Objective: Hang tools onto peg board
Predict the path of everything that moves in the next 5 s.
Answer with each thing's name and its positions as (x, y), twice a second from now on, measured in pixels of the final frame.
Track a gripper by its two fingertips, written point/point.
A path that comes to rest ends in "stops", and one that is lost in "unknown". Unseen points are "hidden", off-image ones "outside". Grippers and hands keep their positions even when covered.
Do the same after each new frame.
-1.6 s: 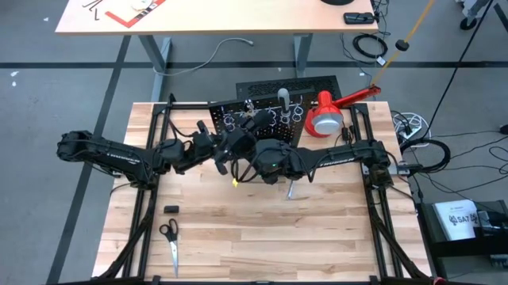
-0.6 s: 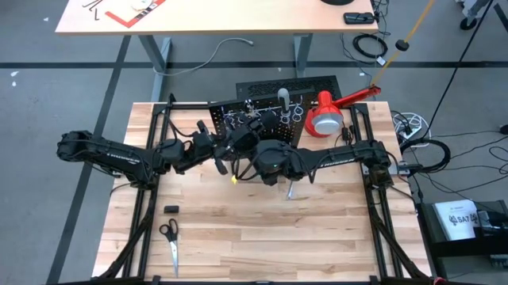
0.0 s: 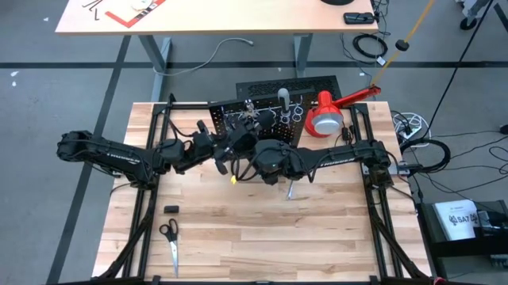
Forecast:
small silver wrench: (228, 124) (227, 121) (227, 117) (227, 112) (227, 108) (227, 104) (227, 102) (227, 101) (226, 101) hidden hidden
robot's right gripper: (226, 115)/(228, 113) (225, 113)/(225, 113) (226, 107)/(226, 107) (228, 109)/(228, 109) (226, 103)/(226, 103) (228, 100)/(228, 100) (227, 97)/(227, 97) (227, 96)/(227, 96) (226, 100)/(226, 100) (238, 134)/(238, 134) (289, 177)/(289, 177)

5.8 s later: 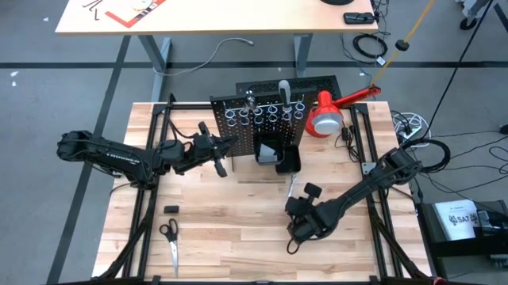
gray-handled screwdriver: (285, 98) (285, 98) (285, 98) (285, 98) (285, 98) (285, 98) (285, 98) (287, 95) (287, 94) (291, 101) (299, 113)
robot's right gripper: (293, 202)/(293, 202) (291, 207)/(292, 204) (283, 215)/(286, 203) (257, 179)/(261, 168) (259, 116)/(269, 105) (291, 98)/(305, 86) (277, 94)/(297, 81) (281, 86)/(292, 80) (280, 85)/(287, 81) (285, 83)/(294, 79) (287, 77)/(295, 73)

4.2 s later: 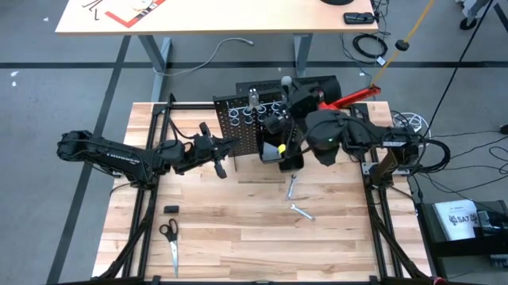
gray-handled screwdriver: (287, 93) (294, 106) (302, 118) (310, 130) (290, 152) (269, 174) (248, 196) stops
robot's right gripper: (283, 84)/(290, 80) (286, 80)/(295, 76) (289, 81)/(298, 76) (306, 126)/(313, 119) (295, 187)/(296, 185) (274, 202)/(274, 202) (267, 165)/(269, 163) (251, 124)/(262, 112) (246, 102)/(260, 88) (245, 97)/(258, 85) (246, 95)/(250, 91)

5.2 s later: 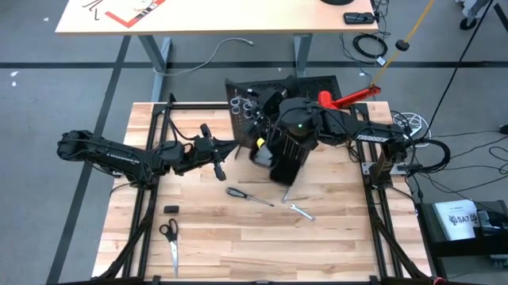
black pegboard with bins: (271, 133) (275, 136) (275, 136) (278, 135) (279, 135) (279, 135) (280, 136) (281, 137) stops
small silver wrench: (288, 191) (275, 215) stops
robot's left gripper: (240, 141)/(240, 142) (240, 141)/(240, 142) (240, 141)/(240, 142) (240, 141)/(240, 142) (240, 141)/(240, 142) (240, 142)/(240, 143) (236, 126)/(236, 127) (230, 99)/(234, 108) (249, 97)/(247, 108) (255, 111)/(252, 115) (252, 120)/(249, 123)
robot's right gripper: (248, 93)/(250, 91) (248, 92)/(249, 91) (247, 92)/(248, 91) (252, 88)/(254, 87) (253, 91)/(254, 90) (257, 90)/(258, 89) (257, 96)/(258, 95) (255, 97)/(255, 97) (254, 98)/(255, 97) (254, 98)/(255, 97) (258, 96)/(259, 95)

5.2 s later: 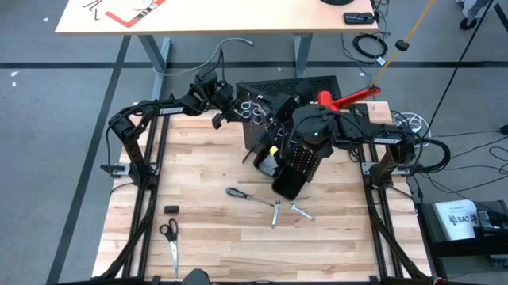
large silver wrench: (263, 104) (266, 101) (268, 98) (266, 98) (264, 99) (262, 99) (260, 97) (266, 92) (269, 93) (265, 97) (260, 101)
robot's right gripper: (261, 94)/(262, 93) (267, 87)/(268, 87) (269, 84)/(270, 83) (268, 83)/(268, 82) (269, 81)/(270, 80) (258, 96)/(258, 95) (257, 87)/(258, 86) (265, 80)/(266, 79) (268, 83)/(268, 82) (264, 88)/(264, 87) (254, 98)/(254, 97)

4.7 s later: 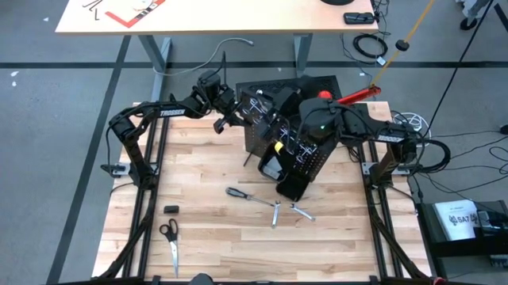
large silver wrench: (264, 99) (258, 103) (253, 108) (250, 114) (248, 118) (247, 121) (248, 122) (249, 123) (254, 117) stops
robot's left gripper: (253, 125)/(250, 129) (253, 127)/(250, 130) (251, 128)/(248, 131) (252, 125)/(249, 129) (251, 125)/(247, 129) (250, 126)/(246, 130) (249, 127)/(246, 130) (249, 127)/(246, 130) (248, 129)/(245, 132) (248, 135)/(245, 137) (249, 137)/(245, 139)
robot's right gripper: (260, 92)/(260, 91) (252, 100)/(252, 99) (247, 105)/(248, 104) (244, 111)/(245, 110) (244, 114)/(245, 113) (245, 118)/(245, 117) (248, 121)/(249, 120) (252, 116)/(252, 115) (261, 104)/(261, 103) (263, 102)/(264, 101) (261, 107)/(261, 106)

